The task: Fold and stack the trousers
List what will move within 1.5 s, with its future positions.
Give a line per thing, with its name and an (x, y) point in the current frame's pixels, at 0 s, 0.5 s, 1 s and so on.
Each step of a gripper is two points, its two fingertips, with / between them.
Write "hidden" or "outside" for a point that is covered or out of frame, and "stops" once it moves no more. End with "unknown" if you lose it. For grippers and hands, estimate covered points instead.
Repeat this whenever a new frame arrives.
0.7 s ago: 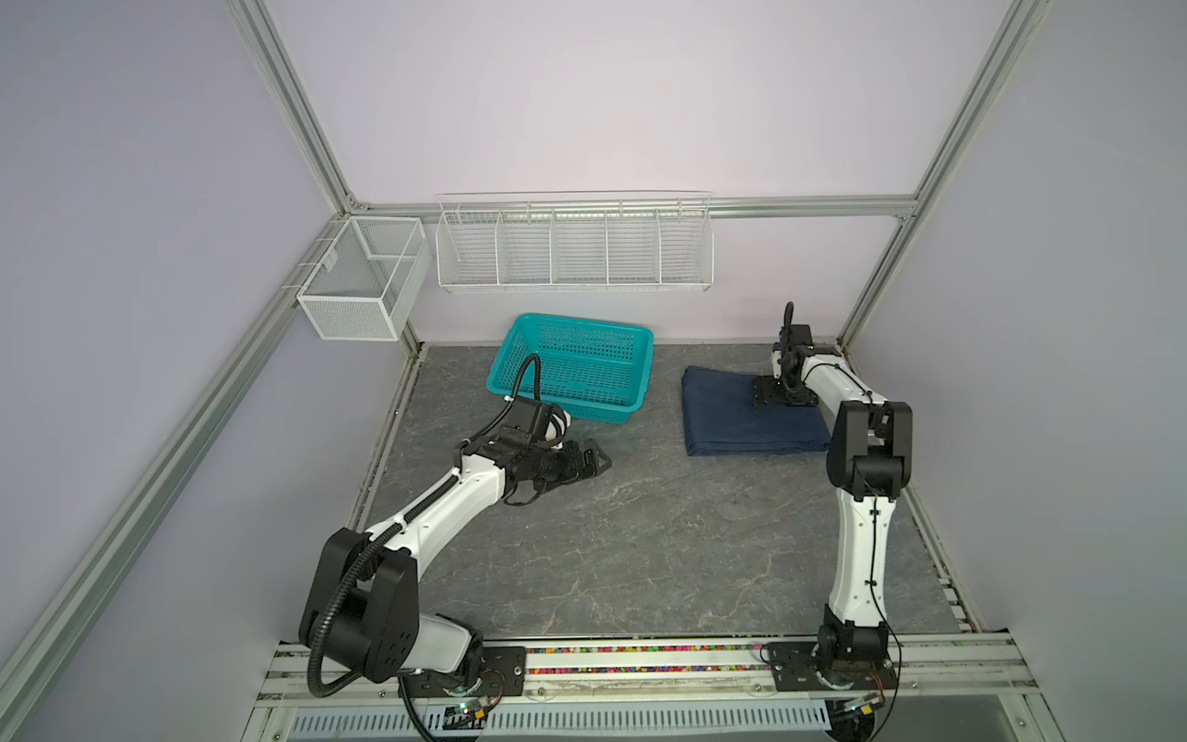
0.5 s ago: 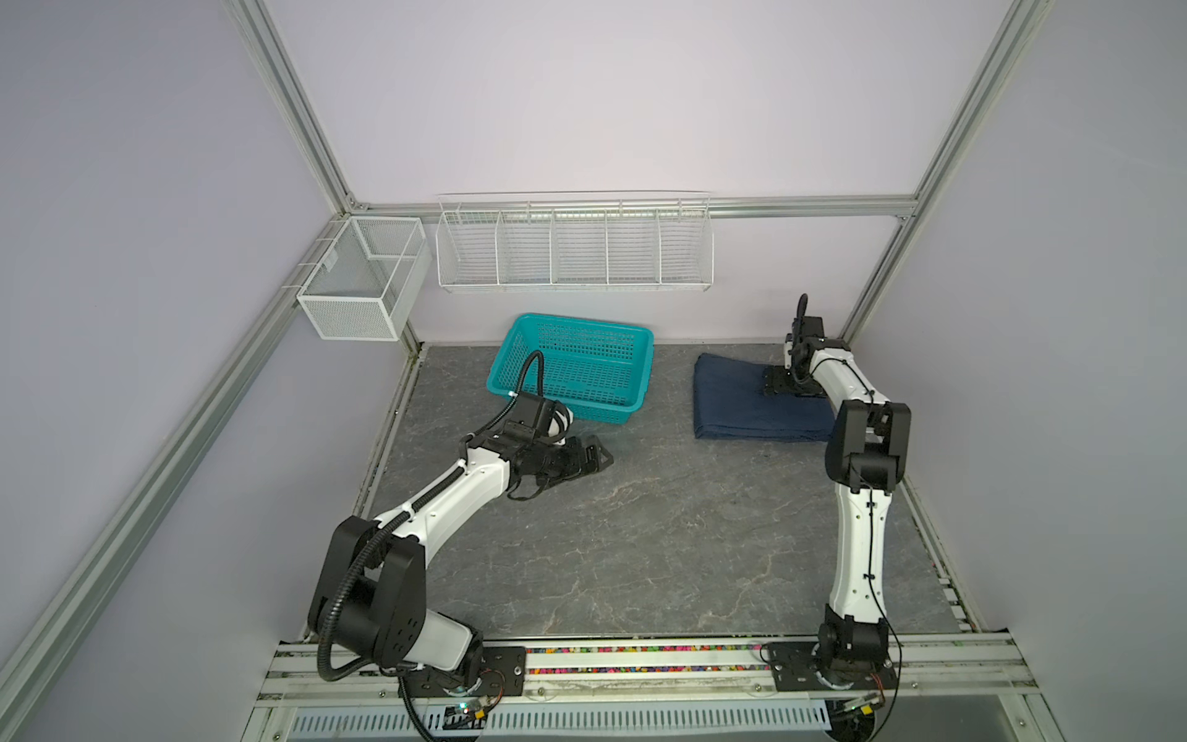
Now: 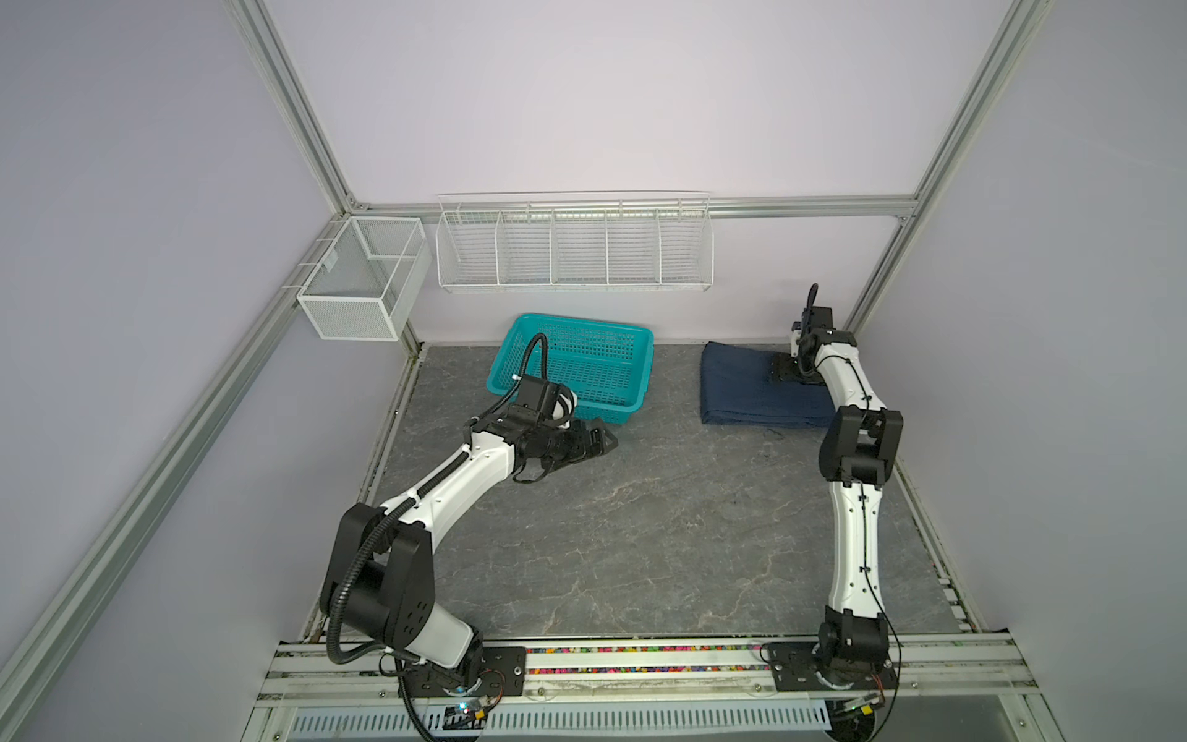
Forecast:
robot's left gripper: (578, 457)/(615, 443) (555, 439)/(594, 429) (465, 468)/(512, 459) (462, 451)/(508, 448)
robot's right gripper: (774, 378)/(811, 379) (782, 348)/(818, 350) (766, 437)/(803, 435) (766, 446)/(805, 445)

